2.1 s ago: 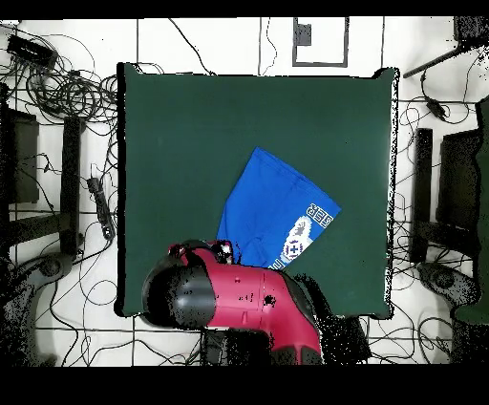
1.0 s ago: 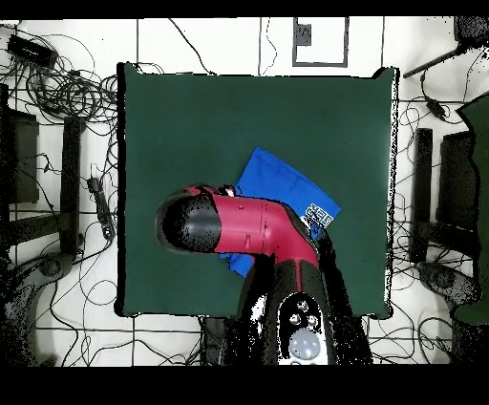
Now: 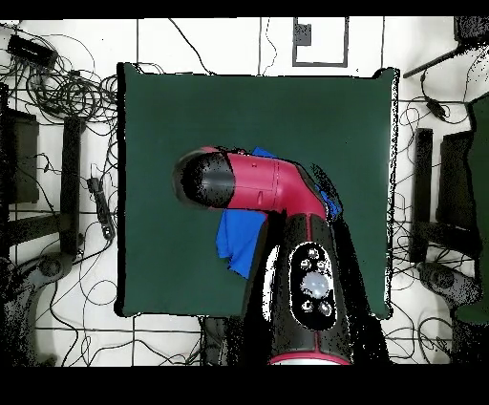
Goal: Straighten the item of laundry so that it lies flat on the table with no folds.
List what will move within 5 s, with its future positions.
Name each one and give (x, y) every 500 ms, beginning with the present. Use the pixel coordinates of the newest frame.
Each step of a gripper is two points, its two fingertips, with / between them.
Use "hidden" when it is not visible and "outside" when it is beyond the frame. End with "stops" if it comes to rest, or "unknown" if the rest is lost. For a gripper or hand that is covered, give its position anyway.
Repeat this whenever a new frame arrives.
gripper: (219, 156)/(237, 155) (234, 160)/(251, 160) (252, 164)/(270, 165) (265, 165)/(282, 167) (272, 166)/(288, 168) (277, 166)/(294, 168) (280, 170)/(296, 173) (278, 173)/(294, 175) (279, 177)/(294, 179) (288, 180)/(303, 182) (289, 186)/(304, 189)

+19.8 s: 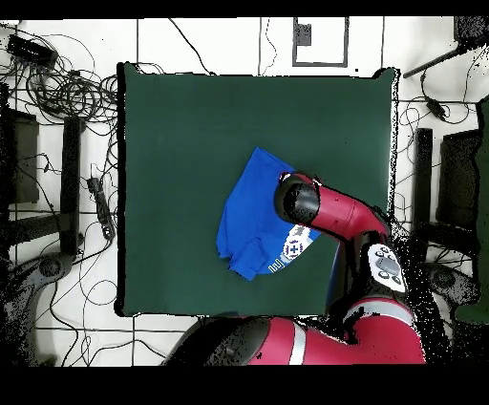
gripper: (298, 176)/(312, 179) (299, 175)/(311, 177) (305, 174)/(305, 174) (303, 174)/(306, 175) (297, 173)/(312, 176) (297, 173)/(311, 176) (296, 174)/(310, 177) (294, 177)/(309, 180) (293, 179)/(307, 182) (292, 182)/(306, 185) (297, 187)/(297, 187)

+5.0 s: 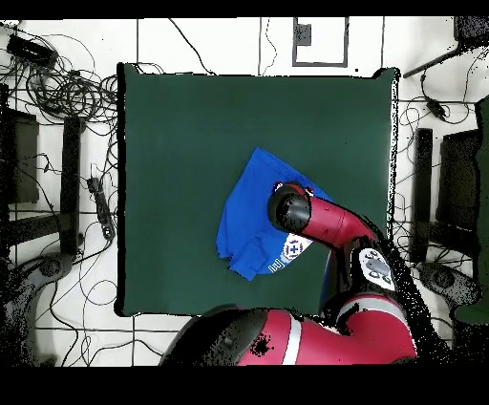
blue printed shorts: (272, 214) (272, 214) (272, 214) (271, 213) (271, 212) (274, 210) (279, 207) (286, 200) (313, 195) (358, 190) (385, 189)
gripper: (296, 187)/(298, 187) (297, 186)/(297, 186) (297, 186)/(297, 186) (292, 184)/(292, 184) (295, 182)/(295, 182) (299, 182)/(299, 182) (303, 184)/(303, 184) (304, 190)/(304, 190) (328, 197)/(328, 197) (401, 195)/(401, 195) (454, 193)/(454, 193)

